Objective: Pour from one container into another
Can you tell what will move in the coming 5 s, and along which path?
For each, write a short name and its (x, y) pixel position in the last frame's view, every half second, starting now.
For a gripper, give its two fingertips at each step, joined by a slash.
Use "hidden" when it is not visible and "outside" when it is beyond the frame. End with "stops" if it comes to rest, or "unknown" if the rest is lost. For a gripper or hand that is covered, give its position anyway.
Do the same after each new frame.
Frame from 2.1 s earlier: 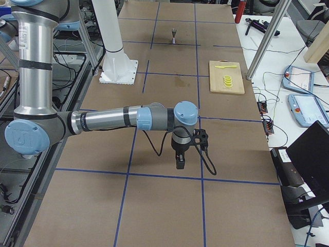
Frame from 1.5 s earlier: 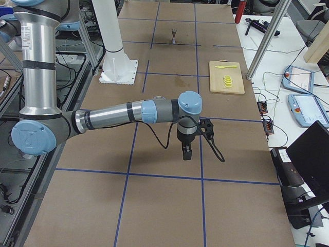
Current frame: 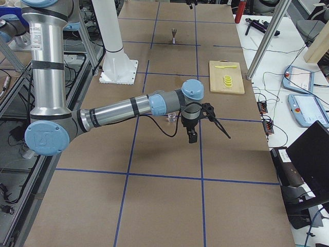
robot's left gripper: (195, 6)/(191, 10) (189, 16)/(185, 20) (183, 22)/(180, 26) (179, 25)/(177, 29) (176, 28)/(174, 33) (175, 33)/(173, 38) (175, 36)/(174, 41) (176, 36)/(175, 39) stops

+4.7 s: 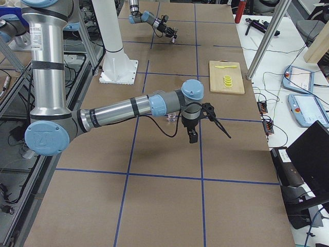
steel jigger: (174, 35) (174, 33) (173, 31) (173, 31) (174, 35) (179, 44) (183, 53) (183, 55) stops
robot's left gripper: (176, 37)/(176, 39) (176, 35)/(176, 36) (176, 33)/(175, 34) (174, 34)/(172, 35) (175, 38)/(173, 38) (180, 48)/(177, 49) (186, 59)/(184, 60) (186, 62)/(183, 62) stops
robot's right gripper: (186, 127)/(192, 142) (186, 127)/(192, 142) (186, 127)/(192, 142) (186, 127)/(192, 142) (187, 126)/(193, 141) (190, 122)/(195, 137) (191, 115)/(195, 129) (185, 102)/(189, 115) (177, 93)/(180, 105) (172, 93)/(174, 104) (170, 95)/(172, 106)

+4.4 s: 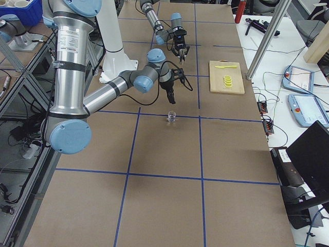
robot's right gripper: (172, 92)/(174, 103) (170, 95)/(172, 106) (171, 98)/(172, 108) (171, 103)/(173, 113) (171, 106)/(172, 116) (170, 109)/(171, 119) (171, 111)/(172, 121) (172, 111)/(173, 120) (173, 113)/(174, 121) (174, 114)/(174, 121) (174, 116)/(174, 121)

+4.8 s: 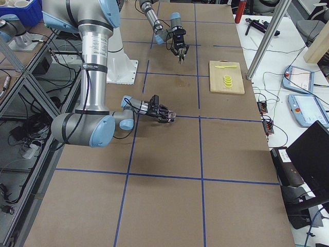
small clear glass cup: (172, 117) (172, 115) (172, 113) (174, 105) (177, 96) (180, 84) (181, 75) (180, 66) (179, 56) (180, 55) (180, 54)
robot's right gripper: (174, 115)/(174, 121) (174, 115)/(174, 121) (174, 112)/(175, 118) (175, 107)/(176, 112) (178, 95)/(181, 99) (181, 85)/(184, 89) (184, 72)/(187, 75) (182, 63)/(185, 65) (179, 56)/(182, 58) stops

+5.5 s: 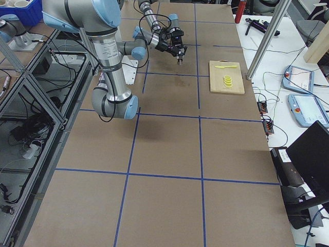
small clear glass cup: (181, 52) (181, 51) (182, 50) (182, 49) (182, 49) (183, 48) (183, 48) (183, 48) (183, 47) (183, 46) (183, 43)
robot's right gripper: (181, 55)/(184, 55) (181, 54)/(184, 53) (182, 53)/(185, 52) (183, 52)/(185, 50) (183, 52)/(186, 49) (183, 51)/(186, 47) (184, 50)/(187, 46) (184, 50)/(187, 46) (184, 50)/(187, 45) (184, 49)/(187, 45) (184, 47)/(187, 43)

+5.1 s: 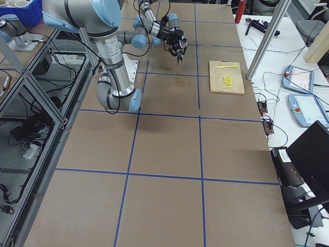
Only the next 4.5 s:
steel jigger: (180, 57) (180, 57) (180, 56) (180, 53) (180, 46) (180, 35) (180, 24) (181, 19) (179, 21) (177, 25)
small clear glass cup: (183, 43) (185, 45) (186, 48) (189, 53) (191, 56) stops
robot's left gripper: (181, 62)/(178, 62) (181, 62)/(178, 62) (181, 61)/(178, 62) (181, 59)/(179, 60) (181, 51)/(179, 51) (181, 40)/(178, 40) (181, 29)/(179, 30) (183, 23)/(182, 24) (182, 25)/(181, 26) (179, 28)/(178, 29)
robot's right gripper: (184, 45)/(187, 42) (183, 43)/(186, 42) (188, 50)/(191, 51) (192, 55)/(195, 56) stops

